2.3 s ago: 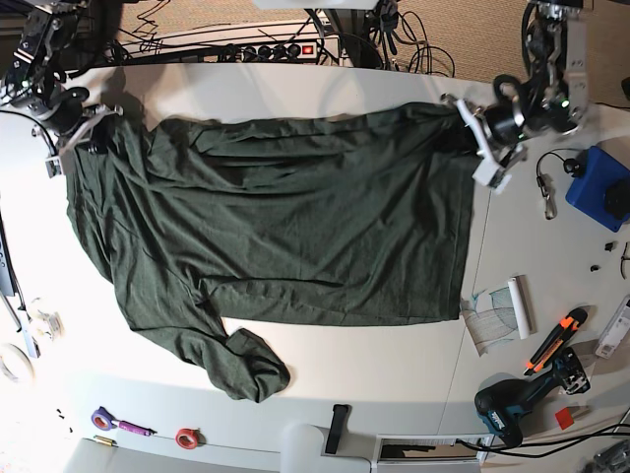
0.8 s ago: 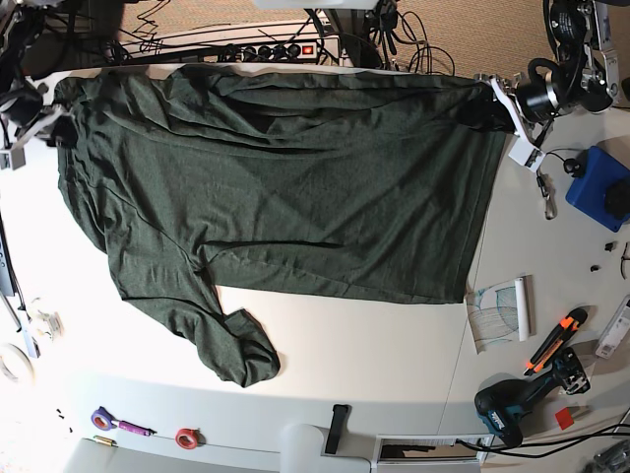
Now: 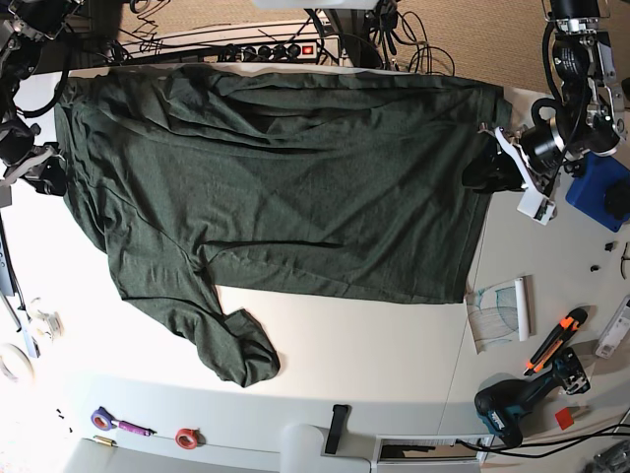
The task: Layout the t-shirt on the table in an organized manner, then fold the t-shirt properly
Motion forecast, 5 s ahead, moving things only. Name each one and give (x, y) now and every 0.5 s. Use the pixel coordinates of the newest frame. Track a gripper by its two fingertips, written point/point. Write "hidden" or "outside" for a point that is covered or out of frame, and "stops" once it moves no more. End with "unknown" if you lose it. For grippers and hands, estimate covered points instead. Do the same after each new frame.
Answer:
robot's left gripper: (477, 195)/(467, 189) (478, 205)/(468, 199) (495, 236)/(485, 232) (474, 279)/(460, 279) (476, 300)/(460, 302) (439, 302)/(424, 303) (434, 300)/(432, 300) (434, 300)/(432, 300) (433, 300)/(431, 300) (433, 300)/(431, 300) (454, 309)/(452, 309)
robot's right gripper: (69, 183)/(59, 183) (68, 184)/(58, 184) (64, 192)/(53, 192) (88, 190)/(78, 189) (89, 193)/(79, 191) (89, 193)/(79, 191) (70, 228)/(50, 225) (118, 253)/(97, 247) (142, 250)/(122, 246) (146, 243)/(144, 243) (117, 251)/(116, 250)

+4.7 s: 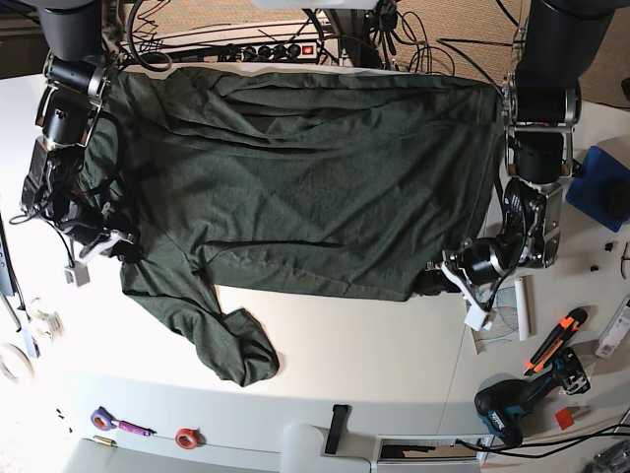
dark green t-shirt: (271, 191) (271, 190) (271, 171) (271, 164) (271, 159) stops
robot's left gripper: (423, 296)/(421, 296) (459, 301)/(457, 302) (471, 257)/(470, 257) (474, 231)/(473, 231) (474, 225)/(472, 225) (469, 218)/(468, 218) (466, 212)/(465, 211) (475, 213)/(469, 211) (477, 218)/(468, 216) (481, 224)/(471, 222) (482, 226)/(471, 224)
robot's right gripper: (141, 246)/(140, 246) (117, 260)/(116, 259) (123, 223)/(122, 223) (130, 180)/(128, 181) (120, 169)/(118, 169) (133, 174)/(132, 174) (127, 163)/(125, 163) (132, 155)/(130, 156) (137, 158)/(122, 160) (137, 160)/(122, 163) (136, 165)/(121, 167)

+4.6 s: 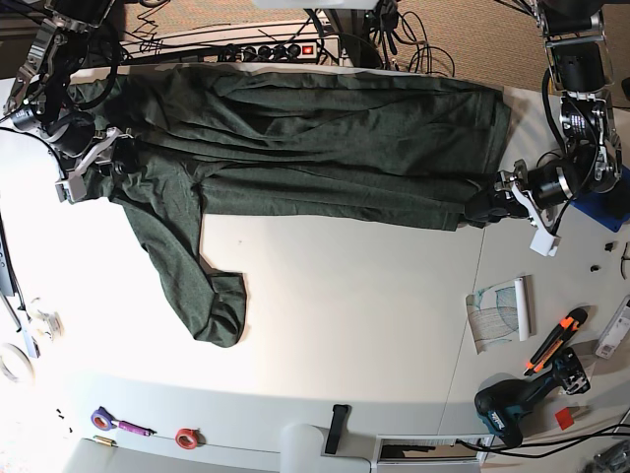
robot's left gripper: (481, 224)/(471, 222) (482, 226)/(471, 224) (480, 227)/(470, 225) (500, 267)/(486, 265) (555, 318)/(533, 316) (560, 310)/(537, 308) (560, 310)/(537, 308) (559, 308)/(536, 305) (558, 308)/(535, 305) (521, 305)/(510, 304) (520, 304)/(510, 303)
robot's right gripper: (137, 160)/(122, 163) (135, 167)/(120, 169) (111, 205)/(94, 207) (97, 247)/(79, 248) (156, 259)/(132, 266) (165, 273)/(142, 275) (183, 274)/(162, 276) (194, 297)/(175, 294) (190, 288)/(174, 284) (211, 295)/(210, 295) (227, 228)/(226, 229)

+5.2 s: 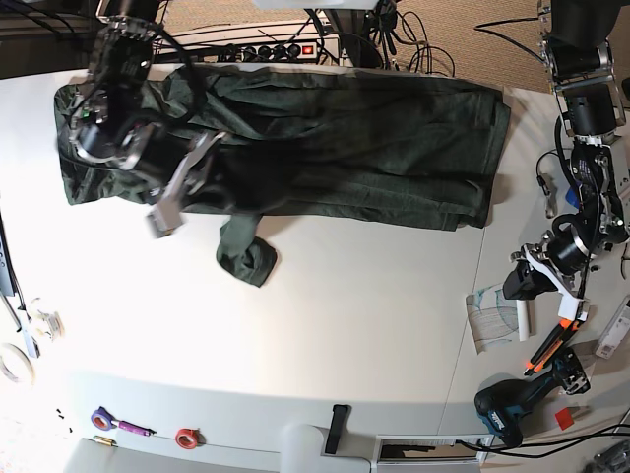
robot's left gripper: (520, 303)/(510, 302) (520, 303)/(510, 302) (518, 303)/(507, 302) (518, 303)/(507, 302) (514, 302)/(504, 302) (528, 303)/(518, 302) (543, 305)/(533, 303) (546, 301)/(533, 301) (515, 269)/(500, 264) (530, 182)/(516, 176) (515, 179)/(499, 166)
robot's right gripper: (255, 200)/(254, 200) (312, 158)/(311, 159) (271, 239)/(249, 256) (257, 248)/(237, 253) (287, 235)/(286, 235) (375, 224)/(374, 225) (461, 141)/(461, 142) (464, 174)/(451, 200) (290, 303)/(266, 314) (225, 238)/(203, 250) (206, 229)/(183, 241)

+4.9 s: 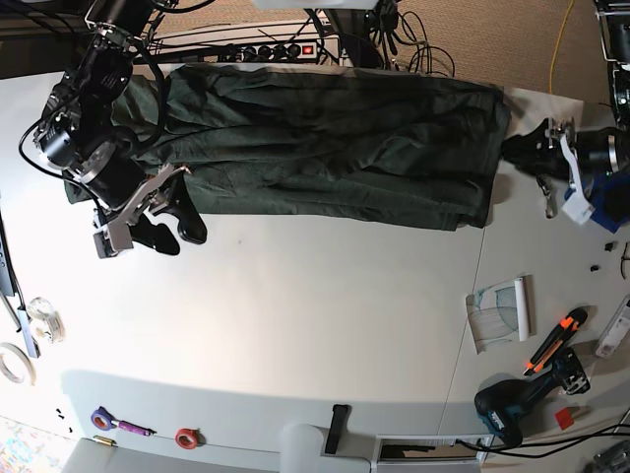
dark green t-shirt: (285, 146) (284, 146) (283, 146) (283, 146) (283, 146) (283, 146) (282, 146) (282, 146) (279, 144) (271, 144) (262, 144)
robot's left gripper: (518, 173)/(503, 162) (500, 141)/(481, 128) (493, 149)/(474, 138) (518, 162)/(496, 155) (518, 165)/(494, 160) (494, 160)/(471, 155) (470, 162)/(446, 154) (469, 159)/(457, 155) (449, 160)/(448, 159) (417, 189)/(416, 188) (298, 166)/(297, 164)
robot's right gripper: (206, 229)/(182, 241) (206, 229)/(182, 241) (206, 229)/(183, 240) (206, 228)/(183, 240) (206, 228)/(183, 240) (206, 228)/(183, 240) (206, 227)/(183, 239) (207, 225)/(183, 237) (194, 226)/(170, 234) (181, 229)/(156, 235) (144, 230)/(118, 230)

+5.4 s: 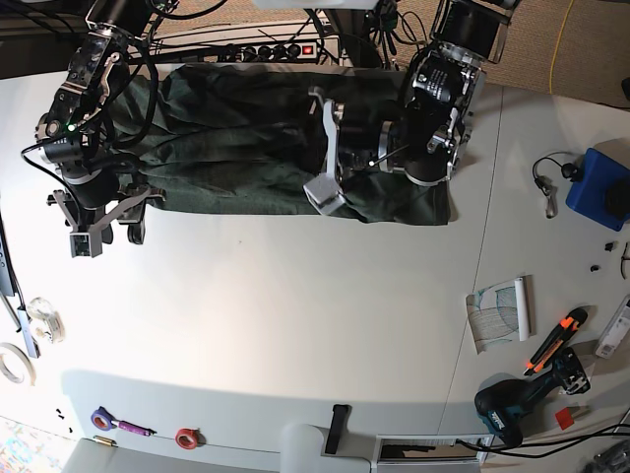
dark green t-shirt: (257, 144) (255, 144) (255, 144) (253, 143) (246, 143) (235, 143) (223, 140) stops
robot's left gripper: (266, 158)/(254, 133) (429, 237)/(406, 224) (450, 196)/(424, 193) (431, 201)/(412, 197) (390, 213)/(387, 211) (327, 214)/(325, 212) (255, 187)/(235, 161) (324, 230)/(296, 200) (389, 187)/(360, 165) stops
robot's right gripper: (144, 230)/(117, 231) (144, 230)/(118, 231) (144, 228)/(118, 229) (144, 228)/(118, 229) (144, 228)/(118, 228) (135, 226)/(109, 225) (135, 226)/(109, 225) (163, 227)/(137, 230) (257, 165)/(235, 180) (285, 161)/(259, 173) (268, 199)/(265, 200)

